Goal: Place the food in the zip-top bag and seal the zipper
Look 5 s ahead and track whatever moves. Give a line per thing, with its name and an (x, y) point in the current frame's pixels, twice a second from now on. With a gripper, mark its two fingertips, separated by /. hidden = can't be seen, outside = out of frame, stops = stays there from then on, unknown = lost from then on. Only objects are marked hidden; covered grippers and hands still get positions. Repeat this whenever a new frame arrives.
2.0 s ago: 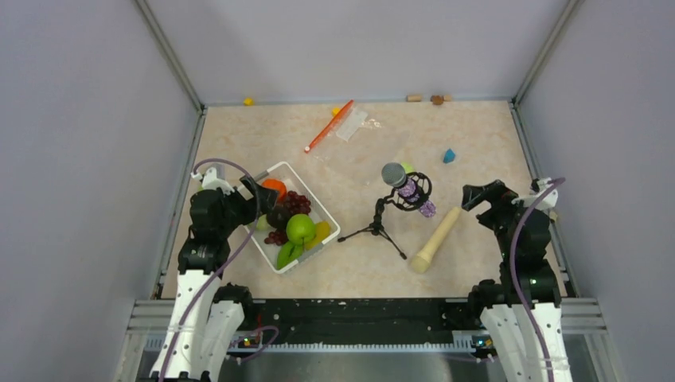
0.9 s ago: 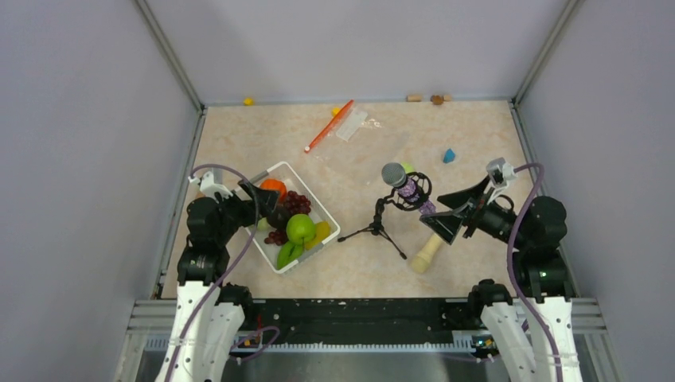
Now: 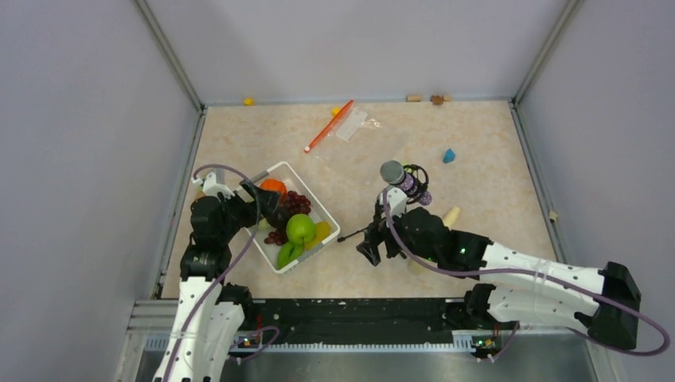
purple microphone on black tripod: (394, 197) (394, 196) (394, 196) (400, 180) (425, 158) (446, 150) stops
left gripper: (267, 174)/(281, 195) (267, 174)/(279, 195) (267, 174)/(278, 194) (267, 174)/(278, 194) (267, 174)/(277, 194) (266, 174)/(276, 195) (266, 174)/(277, 194) (266, 154)/(283, 177) (284, 107)/(306, 136) (320, 83)/(335, 112) (333, 98)/(344, 125)
right gripper: (374, 227)/(359, 249) (361, 226)/(399, 216) (366, 219)/(387, 215) (377, 208)/(389, 206) (398, 188)/(406, 187) (416, 177)/(424, 178) (417, 171)/(438, 176) (410, 169)/(457, 178) (407, 185)/(444, 189) (405, 195)/(435, 195) (405, 195)/(434, 195)

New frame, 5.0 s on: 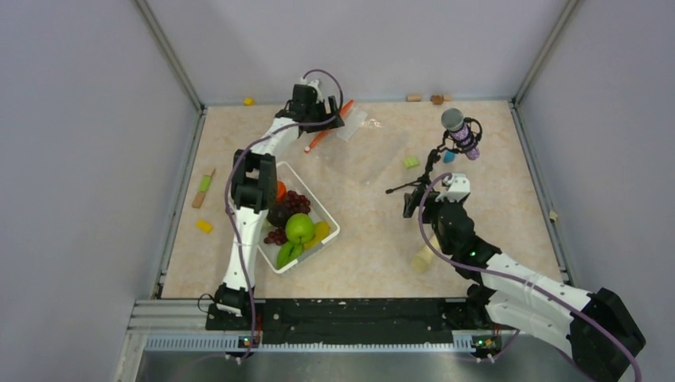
clear zip-top bag with orange zipper: (358, 145) (364, 148) (368, 147) (361, 174) (359, 199) (361, 210) (368, 213) (381, 215) (384, 216) (383, 214) (374, 212)
left gripper: (333, 97)/(344, 125) (333, 116)/(339, 128) (338, 125)/(341, 131) (336, 165)/(339, 170) (333, 188)/(336, 193) (336, 194)/(340, 200) (334, 195)/(345, 204) (325, 196)/(347, 209) (336, 193)/(355, 213) (343, 191)/(357, 211) (340, 201)/(344, 207)
right gripper: (405, 195)/(435, 195) (408, 195)/(432, 196) (394, 206)/(420, 199) (379, 212)/(409, 196) (354, 187)/(376, 164) (340, 177)/(350, 150) (343, 178)/(347, 161) (350, 181)/(353, 175) (352, 183)/(355, 178) stops

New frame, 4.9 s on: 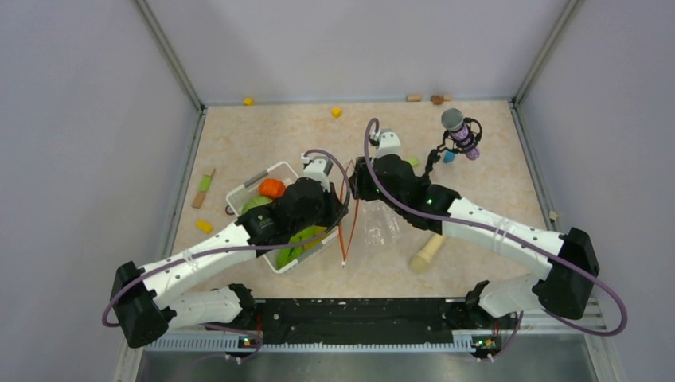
clear zip-top bag with orange zipper: (376, 214) (368, 204) (362, 193) (369, 197) (381, 206) (387, 213) (385, 215) stops
green apple: (301, 228) (301, 228) (301, 228) (301, 228) (301, 228) (301, 228) hidden hidden (329, 217) (353, 206) (352, 195)
left gripper: (342, 203)/(346, 209) (334, 193)/(338, 198) (325, 194)/(327, 200) (316, 194)/(326, 207) (305, 199)/(323, 217) (296, 206)/(318, 227) (293, 213)/(314, 232) (294, 216)/(314, 233) (309, 210)/(326, 228) (344, 193)/(361, 211) (342, 179)/(360, 200)
right gripper: (352, 184)/(355, 178) (364, 201)/(366, 197) (388, 198)/(390, 193) (391, 198)/(392, 193) (383, 198)/(384, 192) (376, 198)/(377, 193) (373, 198)/(374, 193) (372, 197)/(373, 192) (372, 198)/(373, 193) (372, 199)/(373, 194) (369, 206)/(370, 201)

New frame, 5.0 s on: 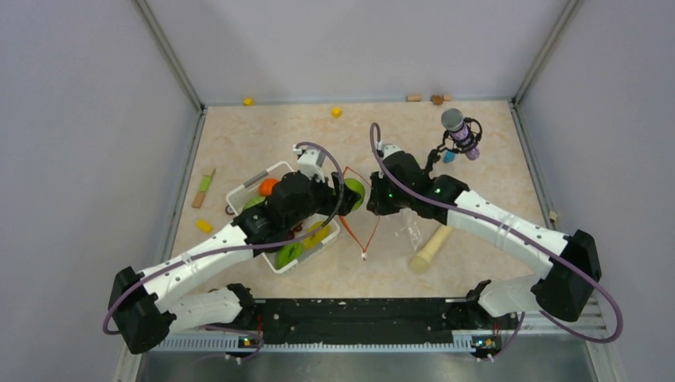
clear zip-top bag with orange zipper: (380, 214) (376, 218) (367, 222) (354, 197) (357, 195) stops
green apple: (351, 194) (354, 198) (371, 226) (354, 218) stops
left gripper: (342, 178)/(360, 199) (347, 179)/(362, 205) (338, 184)/(358, 206) (307, 186)/(330, 202) (303, 188)/(323, 205) (295, 191)/(313, 210) (281, 201)/(299, 219) (274, 207)/(293, 224) (275, 208)/(294, 223) (275, 208)/(293, 223) (304, 186)/(319, 201)
right gripper: (369, 207)/(370, 202) (365, 210)/(366, 205) (366, 209)/(367, 204) (364, 191)/(366, 187) (370, 192)/(372, 188) (372, 191)/(374, 187) (372, 190)/(374, 186) (371, 193)/(373, 189) stops

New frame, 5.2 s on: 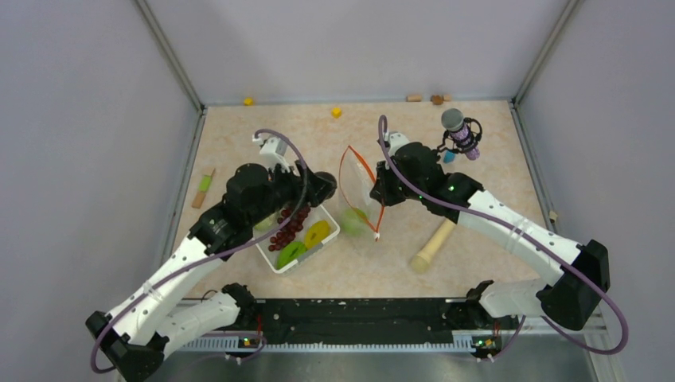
dark purple round fruit: (324, 185) (353, 184) (357, 201) (361, 221) (364, 237) stops
bunch of red grapes: (290, 223) (290, 223) (290, 223) (290, 223) (290, 223) (290, 223) (290, 222) (289, 219) (293, 209) (304, 182) (353, 162)
left gripper: (319, 174)/(333, 190) (347, 171)/(362, 189) (334, 170)/(350, 190) (319, 169)/(336, 190) (302, 171)/(318, 194) (291, 183)/(306, 204) (289, 195)/(303, 209) (290, 198)/(298, 205) (290, 192)/(295, 198) (296, 175)/(300, 181) (341, 157)/(344, 161)

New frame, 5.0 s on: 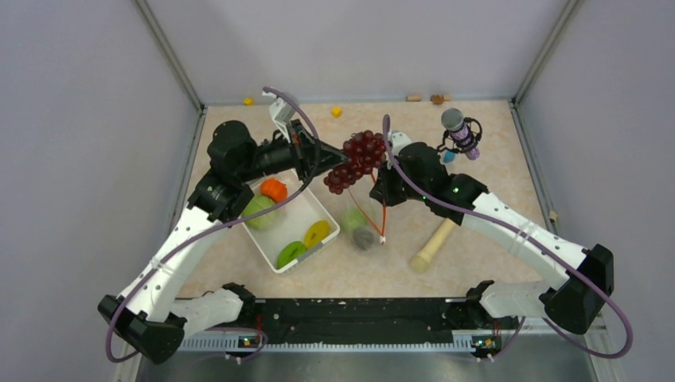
bunch of red grapes: (356, 160) (372, 181) (383, 201) (373, 211) (363, 204) (357, 212) stops
left gripper: (345, 155)/(348, 159) (360, 172)/(361, 178) (369, 188)/(368, 194) (371, 194)/(368, 199) (362, 182)/(358, 192) (355, 173)/(351, 197) (329, 158)/(340, 186) (296, 152)/(309, 185) (274, 165)/(291, 190) (265, 176)/(287, 189) (264, 179)/(287, 189)

